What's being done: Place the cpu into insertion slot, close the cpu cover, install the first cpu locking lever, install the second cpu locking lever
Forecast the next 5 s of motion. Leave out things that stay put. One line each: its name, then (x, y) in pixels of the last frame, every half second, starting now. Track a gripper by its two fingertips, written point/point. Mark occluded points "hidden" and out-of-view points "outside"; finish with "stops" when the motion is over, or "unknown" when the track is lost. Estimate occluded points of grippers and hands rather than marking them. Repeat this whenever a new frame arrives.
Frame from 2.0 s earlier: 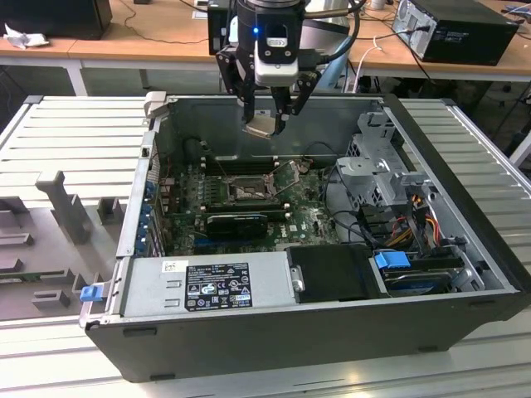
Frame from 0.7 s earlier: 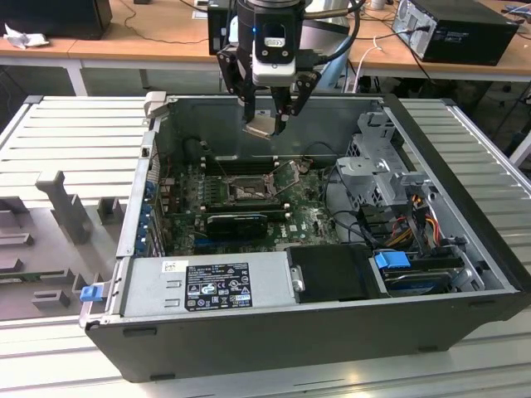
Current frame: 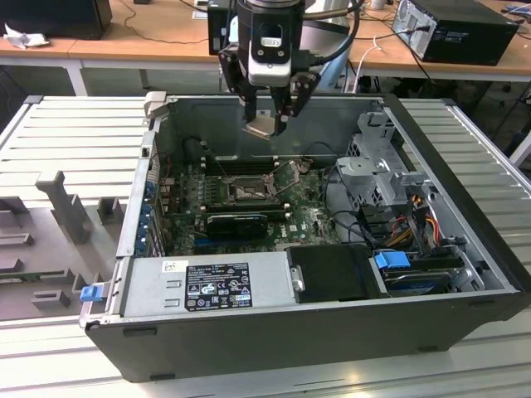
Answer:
gripper: (278, 134)/(253, 123) (278, 135)/(254, 123) (278, 135)/(255, 123) (278, 136)/(255, 123) (278, 137)/(256, 124) (277, 142)/(255, 129) (277, 143)/(256, 130) (277, 144)/(257, 130) stops

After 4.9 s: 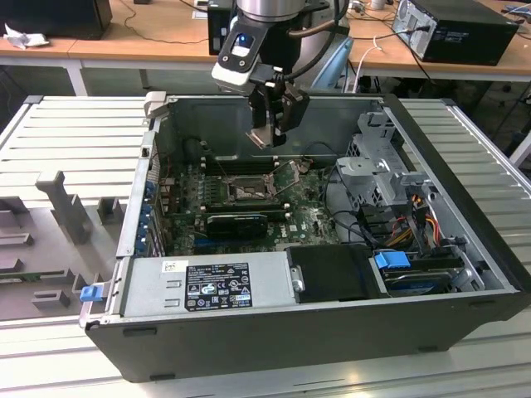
silver CPU chip: (266, 135) (267, 135) (267, 136) (267, 137) (268, 137) (268, 138) (269, 139) (268, 142) (267, 145) (265, 148) (263, 150)
gripper: (276, 147)/(261, 131) (276, 147)/(262, 131) (276, 148)/(263, 131) (275, 149)/(264, 132) (275, 149)/(264, 132) (275, 150)/(265, 133) (274, 151)/(267, 133) (273, 154)/(267, 136) (271, 158)/(266, 140) (268, 160)/(263, 142) (263, 163)/(258, 145)

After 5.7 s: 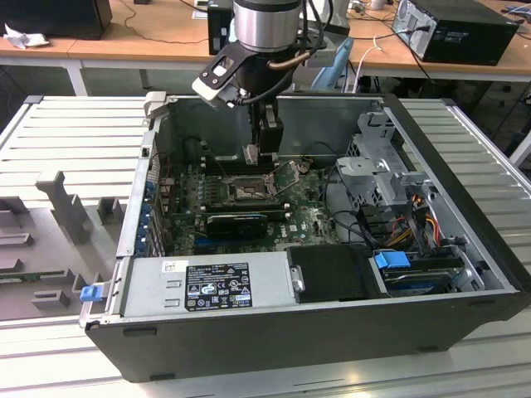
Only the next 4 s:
silver CPU chip: (261, 153) (261, 155) (261, 157) (261, 159) (260, 162) (256, 166) (254, 169) (253, 172) (251, 176)
gripper: (264, 166)/(259, 148) (264, 168)/(260, 150) (264, 170)/(260, 152) (265, 170)/(261, 153) (263, 174)/(261, 157) (258, 179)/(256, 161) (257, 181)/(254, 164) (254, 184)/(251, 166) (253, 189)/(250, 172)

